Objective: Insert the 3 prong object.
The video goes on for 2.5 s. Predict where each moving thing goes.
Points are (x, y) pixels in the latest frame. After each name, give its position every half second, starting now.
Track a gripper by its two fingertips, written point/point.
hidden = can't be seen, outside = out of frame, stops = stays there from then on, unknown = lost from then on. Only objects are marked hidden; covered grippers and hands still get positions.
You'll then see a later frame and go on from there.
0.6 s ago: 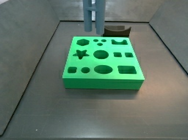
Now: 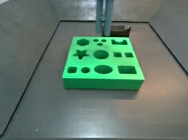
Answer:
blue three-prong peg: (105, 14) (102, 16) (100, 19) (101, 21) (103, 25) (101, 30)
robot gripper: outside outside (90, 8)/(109, 12) (92, 10)/(111, 14) (94, 17)/(111, 21) (92, 24)/(109, 28)

